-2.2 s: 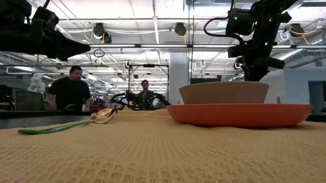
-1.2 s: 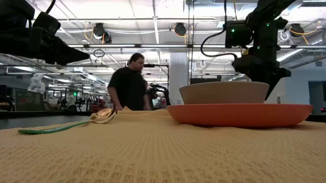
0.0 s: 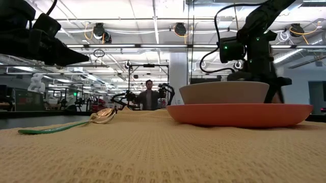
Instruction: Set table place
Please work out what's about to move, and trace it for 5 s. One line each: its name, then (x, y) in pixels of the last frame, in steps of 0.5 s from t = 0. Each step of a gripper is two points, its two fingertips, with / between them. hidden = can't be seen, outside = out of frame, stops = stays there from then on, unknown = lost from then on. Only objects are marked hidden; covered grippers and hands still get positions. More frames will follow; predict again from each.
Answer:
pair of pale chopsticks: hidden hidden hidden hidden hidden hidden (262, 101) (263, 101) (266, 101) (270, 101) (274, 102)
right gripper: (248, 116)/(267, 116) (250, 117)/(268, 117) (251, 118)/(263, 118) (252, 118)/(261, 118) (254, 118)/(259, 118) (257, 113)/(261, 113) (260, 106)/(263, 106) (262, 103)/(265, 103) (264, 103)/(267, 103) (266, 103)/(269, 103) (268, 103)/(271, 103)

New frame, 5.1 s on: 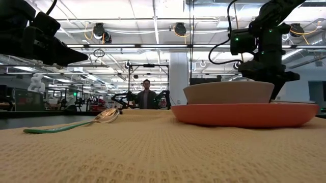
orange-red plate: (245, 115) (248, 115) (248, 115) (248, 115) (249, 115) (251, 115) stops
gold spoon with green handle: (76, 123) (79, 123) (80, 123) (80, 123) (81, 123) (83, 123) (83, 123) stops
right gripper: (268, 103)/(271, 103) (269, 103)/(272, 103) (269, 103)/(273, 103) (268, 106)/(272, 106) (272, 112)/(275, 112) (278, 119)/(282, 119) (278, 120)/(282, 120) (276, 120)/(280, 120) (274, 120)/(278, 120) (268, 115)/(273, 115) (266, 114)/(279, 114)

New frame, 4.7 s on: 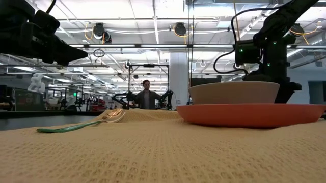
right gripper: (266, 114)/(279, 114) (266, 114)/(279, 114) (266, 114)/(280, 114) (268, 116)/(282, 116) (267, 116)/(281, 116) (266, 116)/(279, 116) (269, 118)/(283, 118) (272, 119)/(283, 119) (273, 119)/(281, 119) (275, 119)/(279, 119) (271, 114)/(275, 114)

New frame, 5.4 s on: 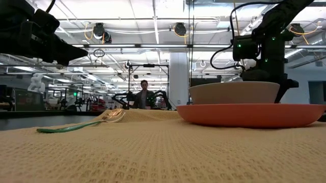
pair of pale chopsticks: hidden hidden (276, 89) (274, 86) (274, 84) (275, 87) (274, 88) (272, 90) (270, 91) (273, 99) hidden
right gripper: (268, 111)/(272, 111) (273, 103)/(277, 103) (268, 91)/(273, 91) (265, 88)/(269, 88) (264, 87)/(268, 87) (265, 89)/(269, 89) (264, 91)/(268, 91) (262, 93)/(266, 93) (261, 95)/(265, 95) (264, 102)/(268, 102) (267, 107)/(271, 107)

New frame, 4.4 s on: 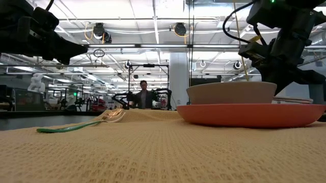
pair of pale chopsticks: (273, 99) hidden hidden hidden hidden (281, 100) (285, 101) (288, 102) (288, 104) hidden hidden
orange-red plate: (252, 115) (252, 115) (253, 114) (256, 114) (259, 115) (260, 115) (260, 115) (260, 115) (262, 116) (264, 116) (264, 116)
beige bowl: (232, 97) (232, 97) (232, 96) (234, 96) (237, 96) stops
right gripper: (264, 101)/(268, 101) (266, 107)/(270, 107) (268, 109)/(272, 109) (268, 106)/(272, 106) (268, 103)/(272, 103) (269, 102)/(273, 102) (274, 103)/(278, 103) (276, 105)/(280, 105) (275, 109)/(279, 109) (274, 112)/(280, 112) (271, 112)/(282, 112)

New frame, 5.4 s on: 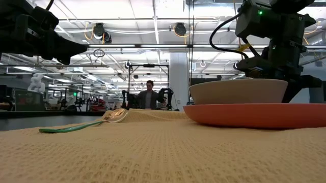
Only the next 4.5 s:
left gripper: (87, 47)/(87, 49) (87, 48)/(87, 50) (88, 48)/(88, 50) (88, 48)/(88, 50) (89, 48)/(89, 50) (96, 40)/(96, 42) (105, 29)/(105, 32) (113, 19)/(113, 22) (115, 11)/(115, 13) (115, 9)/(115, 12)
right gripper: (270, 112)/(283, 112) (272, 103)/(283, 103) (267, 87)/(274, 87) (256, 67)/(260, 68) (245, 47)/(246, 49) (243, 43)/(243, 45) (244, 43)/(244, 46) (244, 42)/(244, 45) (244, 34)/(244, 36) (244, 28)/(244, 31)

